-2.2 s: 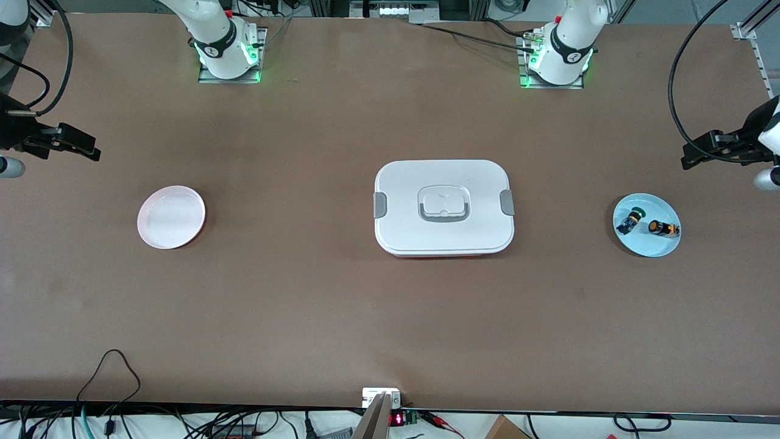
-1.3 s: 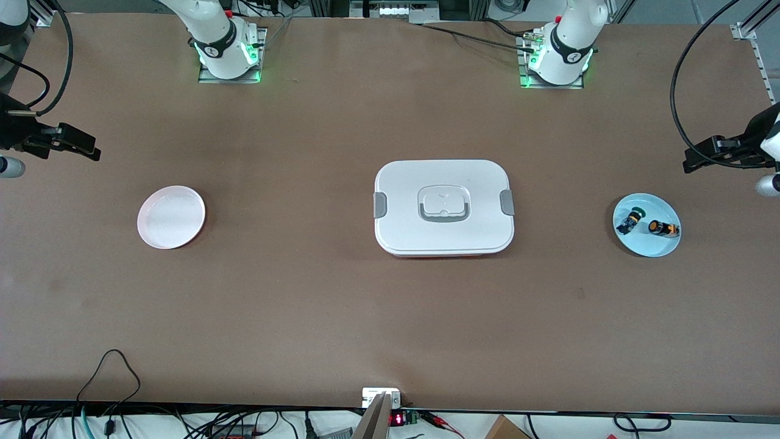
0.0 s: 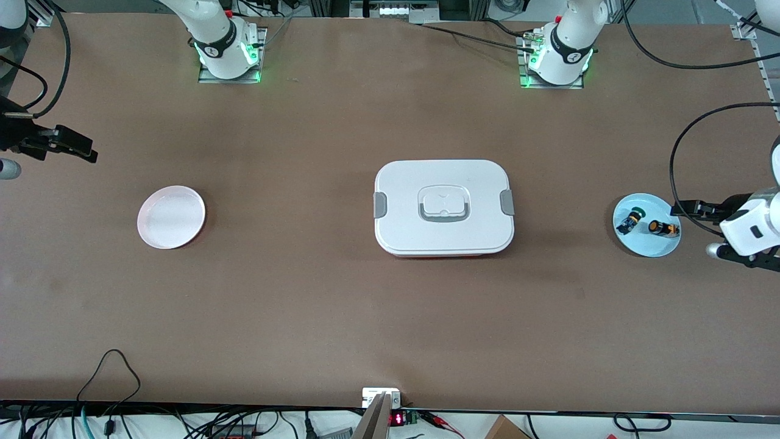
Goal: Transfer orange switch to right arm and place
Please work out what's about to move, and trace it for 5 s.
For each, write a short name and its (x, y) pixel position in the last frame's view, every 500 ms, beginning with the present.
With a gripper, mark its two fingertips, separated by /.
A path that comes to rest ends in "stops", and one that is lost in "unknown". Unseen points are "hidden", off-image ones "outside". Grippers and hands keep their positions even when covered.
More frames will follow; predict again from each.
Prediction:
robot's left gripper: (673, 211)/(713, 220) (676, 223)/(710, 233) (680, 233)/(712, 241) (667, 231)/(697, 238) (660, 229)/(689, 236) (655, 226)/(684, 233) stops

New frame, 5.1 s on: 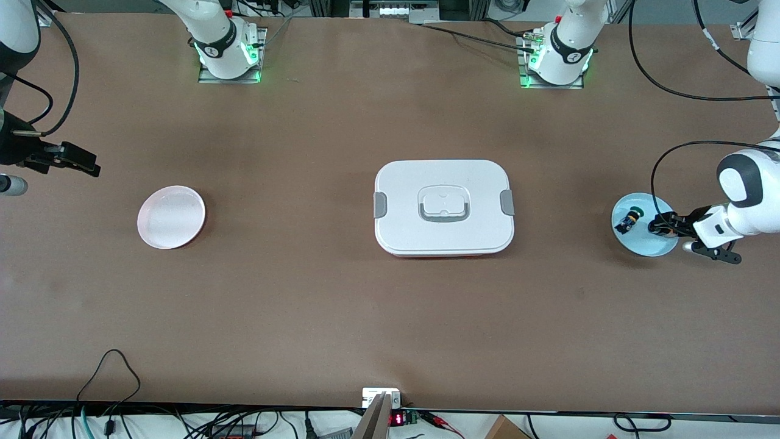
orange and black switch: (662, 227) (662, 226) (660, 225) (659, 223) (664, 225) (669, 232) (654, 239) (601, 233) (518, 214) (434, 196) (359, 185)
robot's left gripper: (653, 227)/(678, 234) (653, 227)/(677, 234) (651, 227)/(673, 233) (650, 223)/(671, 231) (654, 225)/(676, 233) (660, 234)/(682, 245) (649, 233)/(670, 251) (593, 226)/(608, 248) (519, 205)/(523, 234) (447, 179)/(441, 214) (359, 166)/(355, 202)
robot's right gripper: (46, 170)/(93, 173) (46, 170)/(93, 173) (46, 170)/(93, 174) (46, 170)/(93, 174) (46, 171)/(93, 174) (47, 171)/(94, 174) (47, 171)/(94, 174) (45, 172)/(92, 175) (28, 167)/(69, 173) (83, 177)/(111, 179) (142, 179)/(151, 177)

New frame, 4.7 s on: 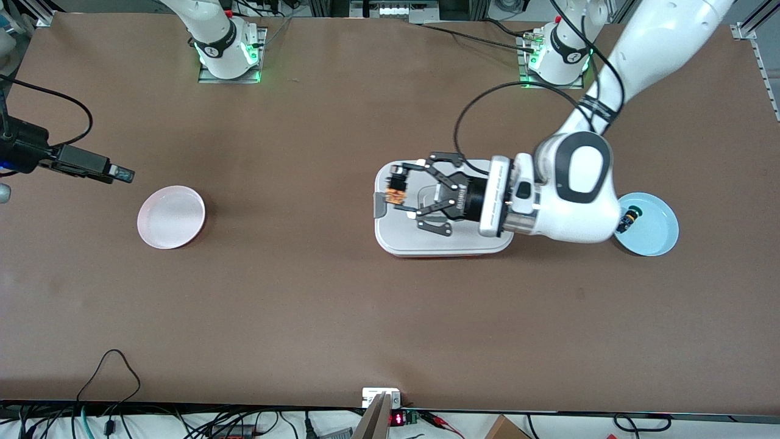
orange and black switch: (396, 188) (334, 185) (298, 181) (271, 173) stops
robot's left gripper: (402, 169)/(396, 205) (331, 167)/(330, 203) (283, 159)/(286, 195) (264, 155)/(267, 191) stops
robot's right gripper: (110, 180)/(129, 179) (171, 177)/(173, 175) (211, 172)/(203, 172) (239, 167)/(229, 169) (249, 169)/(237, 172) (254, 176)/(242, 176) (262, 181)/(252, 179) (267, 180)/(259, 178) (270, 180)/(261, 177) (273, 180)/(266, 176) (273, 179)/(269, 177)

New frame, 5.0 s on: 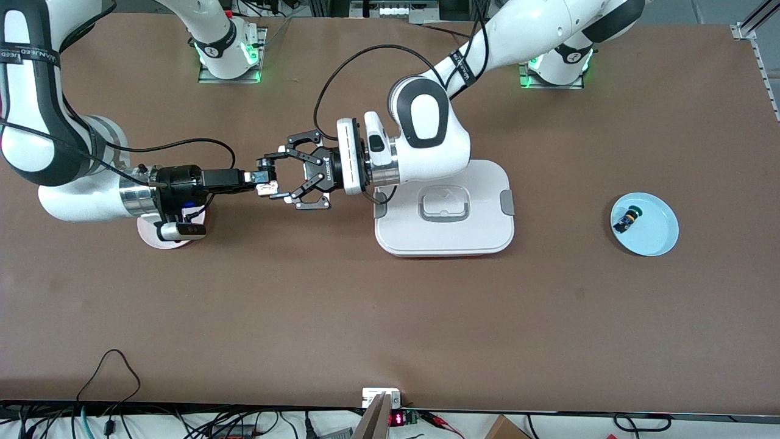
orange and black switch: (267, 178) (267, 178) (266, 179) (256, 178) (247, 176) (222, 165) (193, 161) (149, 184) (136, 205) (146, 211) (154, 212)
robot's left gripper: (264, 161)/(268, 196) (264, 160)/(269, 197) (275, 166)/(282, 214) (358, 218)/(365, 272) (476, 231)/(475, 284) (556, 217)/(547, 260) (589, 215)/(579, 255) (649, 194)/(644, 240) (670, 167)/(686, 216) (704, 171)/(745, 213) (689, 146)/(737, 167)
robot's right gripper: (273, 179)/(269, 177) (273, 180)/(269, 177) (273, 182)/(269, 179) (273, 180)/(269, 178) (257, 178)/(252, 176) (220, 170)/(217, 166) (192, 164)/(196, 157) (144, 187)/(151, 176) (126, 213)/(132, 200) (140, 222)/(142, 209) (150, 222)/(151, 210)

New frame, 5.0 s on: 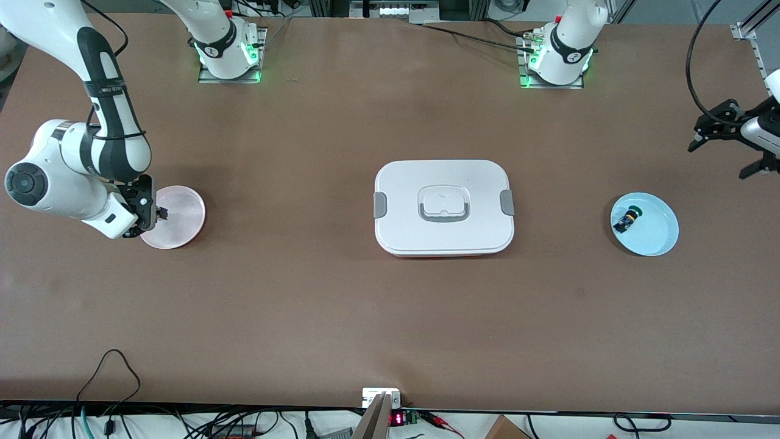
orange and black switch: (154, 212) (163, 212) (171, 212) stops
robot's left gripper: (691, 149)/(738, 173) (689, 122)/(738, 123) (682, 121)/(730, 120) (678, 129)/(727, 129) (681, 135)/(731, 135) (674, 160)/(724, 160) (659, 167)/(709, 169) (656, 173)/(706, 174) stops
robot's right gripper: (149, 222)/(150, 210) (159, 221)/(159, 210) (167, 220)/(167, 209) (166, 225)/(167, 205) (145, 233)/(151, 200) (128, 220)/(144, 187) (122, 210)/(152, 187) (138, 198)/(174, 194) (75, 196)/(120, 196) (23, 172)/(69, 179) (28, 159)/(76, 164)

